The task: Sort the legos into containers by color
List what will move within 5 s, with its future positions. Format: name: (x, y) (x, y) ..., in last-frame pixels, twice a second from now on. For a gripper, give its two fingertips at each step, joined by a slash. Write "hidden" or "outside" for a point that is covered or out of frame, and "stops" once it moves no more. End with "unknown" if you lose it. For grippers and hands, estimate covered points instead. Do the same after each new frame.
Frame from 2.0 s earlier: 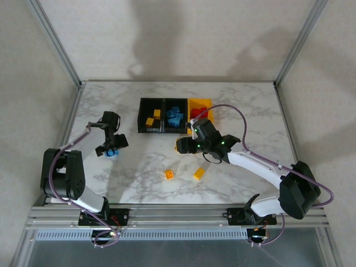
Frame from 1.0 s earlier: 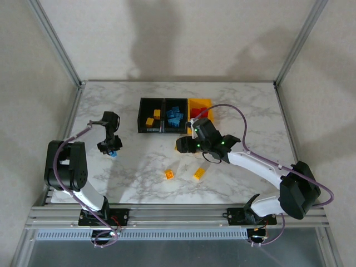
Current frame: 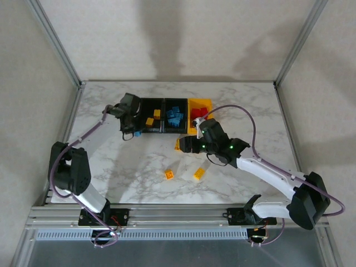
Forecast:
blue lego brick: (136, 132) (167, 114) (176, 111) stops
robot's left gripper: (135, 128)/(140, 127) (166, 110)/(170, 109) (176, 105)/(180, 105) (174, 106)/(182, 104) (169, 103)/(179, 101) (157, 143)/(168, 142) (160, 169)/(173, 166) (165, 175)/(173, 174) (165, 161)/(170, 160) (147, 121)/(152, 119) (147, 115)/(151, 113)
robot's right gripper: (181, 143)/(192, 142) (187, 141)/(198, 141) (190, 142)/(201, 142) (191, 142)/(202, 142) (193, 143)/(205, 144) (196, 155)/(207, 154) (196, 172)/(208, 171) (198, 172)/(209, 171) (195, 170)/(207, 169) (181, 155)/(192, 154) (180, 155)/(191, 154)

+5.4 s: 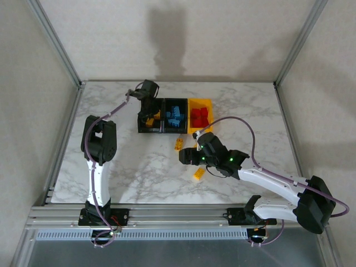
long yellow lego brick: (179, 144) (179, 144) (179, 144) hidden hidden hidden hidden hidden hidden (150, 113) hidden
robot's left gripper: (147, 114)/(153, 112) (146, 113)/(154, 111) (161, 122)/(171, 121) (171, 141)/(183, 143) (177, 146)/(183, 147) (173, 134)/(178, 135) (149, 109)/(153, 109) (148, 108)/(153, 107) (149, 110)/(154, 109) (147, 110)/(155, 110) (155, 117)/(166, 117)
robot's right gripper: (180, 155)/(191, 154) (181, 154)/(192, 153) (188, 153)/(200, 152) (196, 160)/(208, 160) (196, 160)/(208, 160) (195, 159)/(206, 159) (187, 154)/(198, 153) (181, 149)/(192, 149) (181, 149)/(192, 149) (181, 149)/(193, 149) (193, 146)/(206, 147)

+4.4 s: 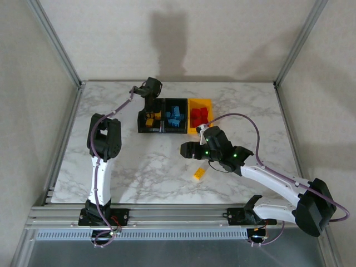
rounded yellow lego brick: hidden hidden (197, 147) hidden (196, 148) hidden hidden hidden (153, 122) (154, 122) (156, 122)
robot's left gripper: (147, 110)/(155, 110) (150, 113)/(160, 113) (179, 135)/(190, 138) (190, 143)/(200, 148) (196, 145)/(201, 148) (190, 143)/(195, 145) (160, 121)/(165, 122) (147, 118)/(152, 118) (150, 119)/(155, 118) (151, 118)/(157, 117) (150, 119)/(158, 117)
robot's right gripper: (181, 149)/(192, 149) (189, 146)/(202, 147) (212, 153)/(225, 159) (220, 161)/(234, 168) (219, 161)/(233, 169) (215, 157)/(227, 164) (183, 146)/(195, 148) (177, 145)/(189, 146) (182, 145)/(194, 146) (184, 146)/(197, 148) (185, 146)/(198, 147)

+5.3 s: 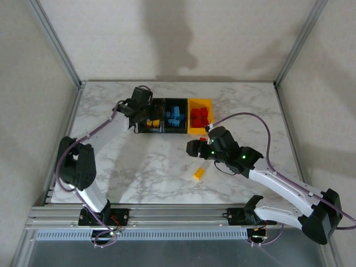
long yellow lego brick: (199, 174) (199, 174) (199, 174) hidden hidden hidden hidden hidden hidden hidden (159, 107)
robot's left gripper: (150, 115)/(161, 113) (170, 143)/(181, 145) (187, 169)/(199, 175) (194, 169)/(205, 175) (193, 169)/(197, 171) (175, 147)/(180, 148) (153, 121)/(157, 120) (148, 108)/(152, 107) (151, 107)/(157, 106) (150, 108)/(158, 106) (148, 119)/(157, 116)
robot's right gripper: (188, 147)/(202, 148) (210, 160)/(225, 165) (222, 173)/(237, 181) (222, 172)/(237, 180) (222, 169)/(236, 177) (206, 154)/(219, 159) (191, 138)/(203, 142) (186, 134)/(198, 138) (186, 134)/(198, 138) (188, 134)/(201, 138) (196, 139)/(209, 142)

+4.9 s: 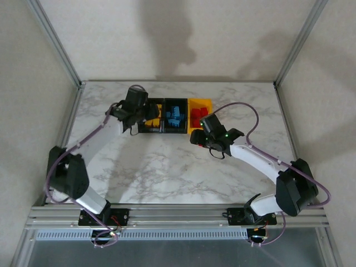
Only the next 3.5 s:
red lego brick: (202, 142) hidden hidden hidden hidden (198, 119) stops
robot's left gripper: (147, 113)/(156, 111) (149, 143)/(159, 141) (149, 147)/(159, 144) (152, 148)/(161, 145) (153, 146)/(163, 142) (147, 144)/(159, 140) (113, 125)/(133, 117) (84, 136)/(103, 126)
robot's right gripper: (195, 138)/(208, 141) (196, 141)/(209, 144) (199, 142)/(207, 143) (200, 138)/(205, 139) (196, 117)/(200, 117) (194, 115)/(205, 117) (217, 106)/(236, 111) (247, 127)/(267, 134)

